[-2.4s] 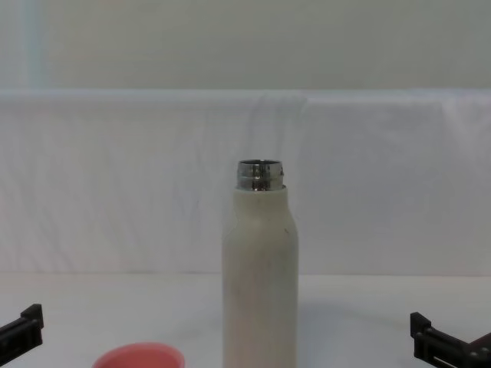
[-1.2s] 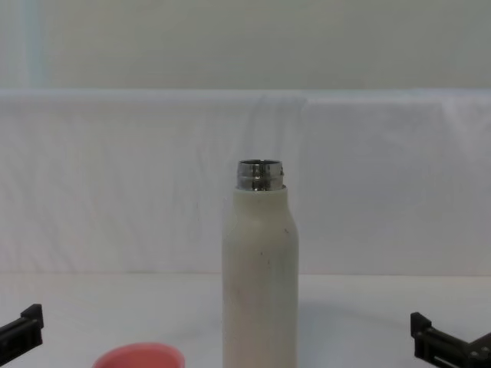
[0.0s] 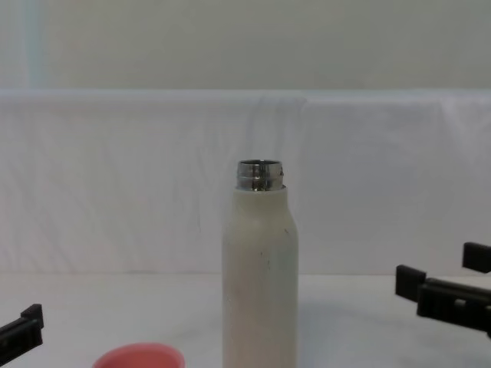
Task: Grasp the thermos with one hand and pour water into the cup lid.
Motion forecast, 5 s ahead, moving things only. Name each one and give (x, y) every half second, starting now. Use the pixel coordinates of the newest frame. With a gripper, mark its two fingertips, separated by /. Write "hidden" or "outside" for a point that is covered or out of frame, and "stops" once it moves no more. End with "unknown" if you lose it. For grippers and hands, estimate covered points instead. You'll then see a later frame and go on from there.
robot's right gripper: (396, 267)/(461, 249) (344, 292)/(405, 270) (305, 302)/(364, 279) (277, 291)/(334, 273) (260, 284)/(316, 269) (245, 283)/(302, 268) (235, 278)/(292, 263) (229, 278)/(285, 263) (223, 277)/(279, 263) (218, 273)/(274, 260) (219, 273)/(273, 260)

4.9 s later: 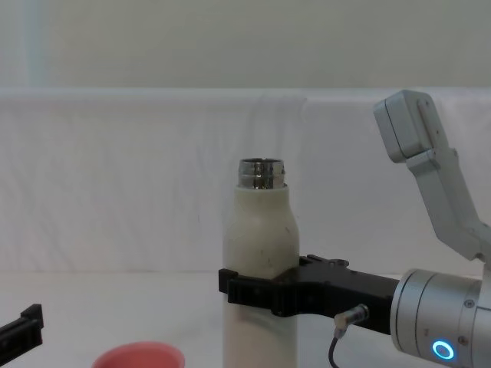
white thermos: (262, 275) (265, 275) (285, 269) (307, 264) (299, 274) (289, 284) (277, 291) (276, 297) (273, 300) stops
robot's right gripper: (219, 273)/(273, 260) (219, 273)/(273, 261) (243, 263)/(297, 250) (266, 262)/(320, 227) (261, 291)/(306, 233) (249, 311)/(284, 239) (251, 320)/(278, 244) (254, 329)/(274, 251) (249, 336)/(265, 256) (248, 337)/(261, 257) (249, 336)/(258, 255)

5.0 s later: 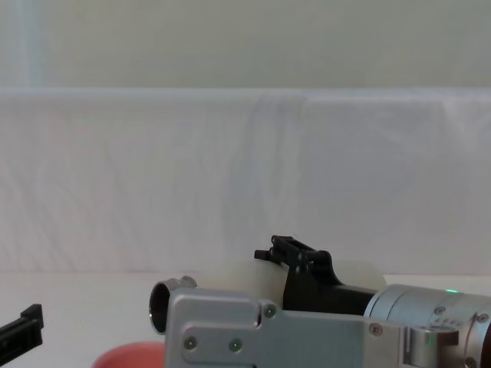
white thermos: (270, 299) (271, 298) (269, 297) (267, 295) (265, 294) (264, 294) (265, 291) (266, 292) (265, 292) (265, 291) (268, 282)
robot's right gripper: (249, 336)/(258, 255) (251, 334)/(256, 254) (249, 334)/(253, 254) (247, 332)/(249, 252) (246, 331)/(247, 251) (245, 330)/(246, 251) (247, 329)/(246, 250) (248, 328)/(247, 249) (245, 330)/(243, 251) (246, 330)/(244, 251) (250, 325)/(249, 246)

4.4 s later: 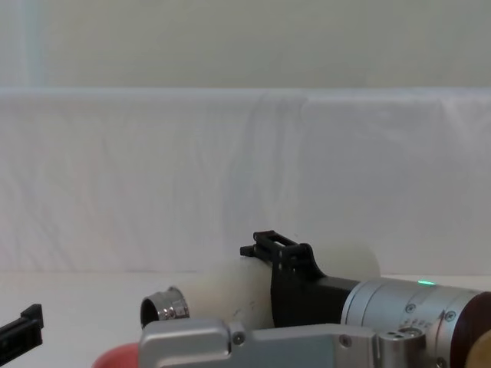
white thermos: (264, 293) (267, 284) (271, 275) (305, 257) (343, 250) (312, 250) (288, 257) (272, 267) (267, 275) stops
robot's right gripper: (246, 330)/(244, 251) (249, 327)/(247, 248) (248, 312)/(261, 233) (264, 280)/(304, 211) (305, 247)/(363, 209) (272, 239)/(331, 225) (240, 243)/(297, 234) (229, 260)/(286, 251) (225, 272)/(282, 262) stops

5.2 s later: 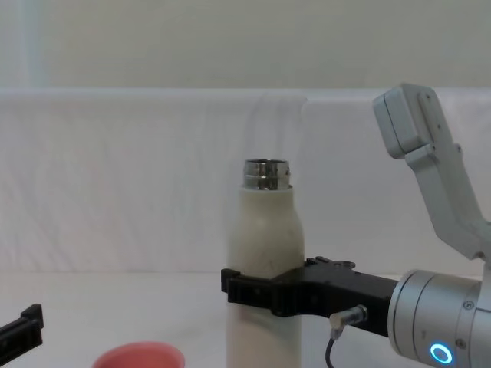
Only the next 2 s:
robot's right gripper: (223, 272)/(283, 261) (226, 274)/(287, 260) (242, 277)/(303, 262) (275, 296)/(340, 279) (288, 337)/(358, 315)

